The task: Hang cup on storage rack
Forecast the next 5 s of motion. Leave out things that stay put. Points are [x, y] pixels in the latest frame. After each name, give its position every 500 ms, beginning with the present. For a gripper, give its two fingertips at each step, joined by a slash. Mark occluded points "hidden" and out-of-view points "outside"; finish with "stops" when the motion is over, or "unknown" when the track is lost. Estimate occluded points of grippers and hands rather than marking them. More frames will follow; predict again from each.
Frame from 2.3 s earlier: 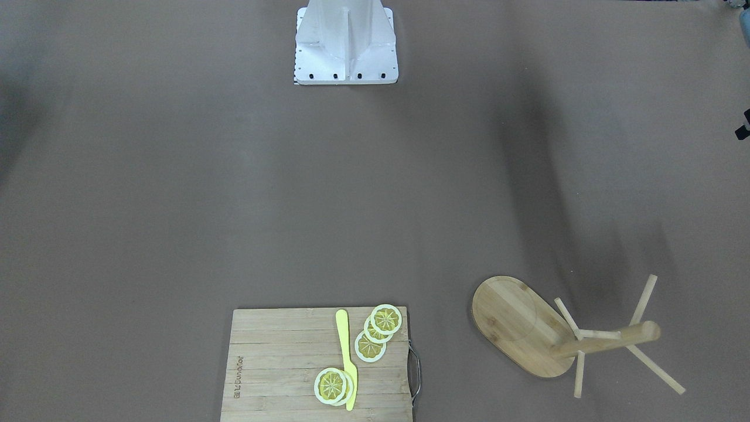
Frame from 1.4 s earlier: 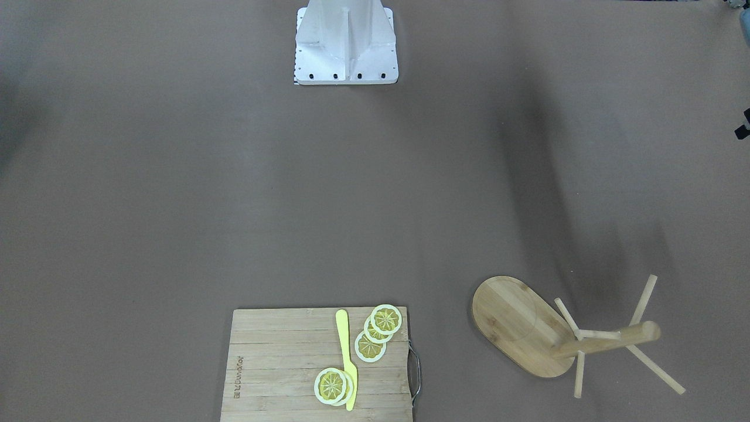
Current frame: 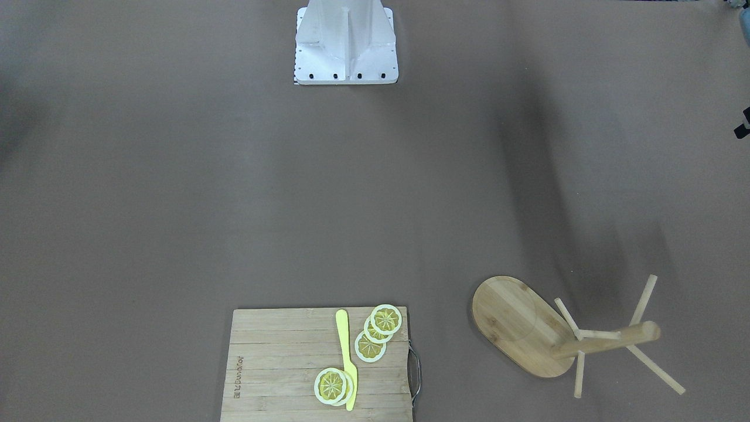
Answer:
blue mug: hidden hidden hidden hidden hidden [279, 175] [323, 168] [351, 167] stops
robot's left gripper: outside/[742, 133] outside/[742, 133] outside/[742, 133] outside/[742, 134] outside/[742, 136] outside/[743, 137] outside/[743, 137] outside/[743, 137] outside/[743, 137] outside/[739, 137] [738, 159]/[699, 140]
robot's right gripper: outside outside outside [4, 212]/[2, 213] [158, 187]/[155, 187] [255, 170]/[252, 170] [305, 157]/[303, 157] [326, 160]/[324, 160] [329, 159]/[324, 160] [343, 154]/[309, 158] [294, 162]/[252, 166]

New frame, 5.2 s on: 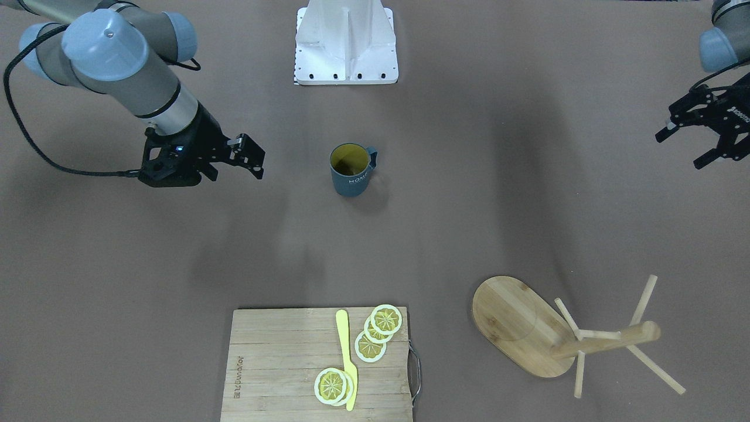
blue mug: [352, 170] [352, 170] [352, 170] [352, 170] [352, 170] [352, 170] [352, 170] [352, 170] [354, 172] [372, 183] [392, 197]
robot's left gripper: [698, 164]/[661, 140] [595, 180]/[562, 145] [512, 181]/[483, 146] [475, 172]/[448, 137] [440, 165]/[413, 133] [401, 163]/[375, 135] [386, 167]/[361, 142] [374, 163]/[359, 148] [367, 158]/[361, 152] [367, 152]/[360, 145] [383, 162]/[376, 154]
robot's right gripper: [258, 174]/[216, 176] [176, 190]/[132, 193] [84, 204]/[38, 210] [22, 214]/outside [2, 210]/outside outside outside outside outside outside outside

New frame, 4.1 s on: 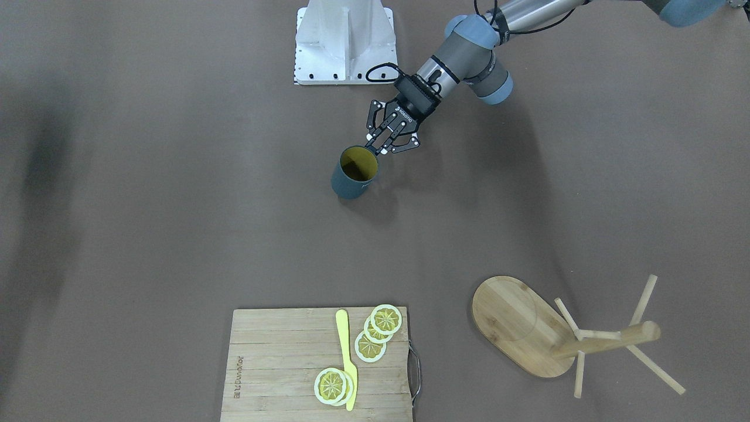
blue mug: [355, 172] [376, 186] [397, 200] [419, 216] [451, 247] [478, 276] [504, 303] [521, 313] [539, 323] [557, 332] [566, 331]
robot's left gripper: [368, 159]/[362, 153] [368, 152]/[361, 144] [389, 165]/[382, 157] [427, 193]/[421, 187] [461, 221]/[459, 217] [479, 250]/[480, 248] [516, 281]/[523, 282] [538, 293]/[549, 296] [550, 299]/[562, 302] [559, 300]/[571, 304] [570, 300]/[583, 304]

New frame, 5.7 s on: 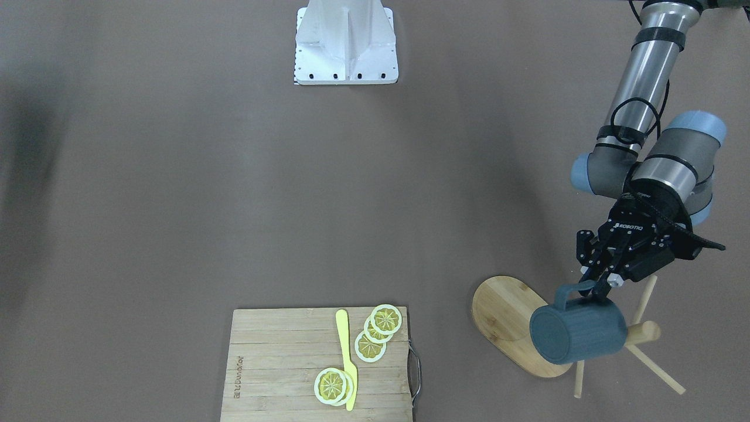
robot's left gripper: [580, 296]/[593, 300] [583, 295]/[595, 299] [581, 293]/[606, 301] [584, 285]/[624, 297] [609, 253]/[651, 260] [671, 242]/[698, 235] outside/[747, 221] outside outside outside outside

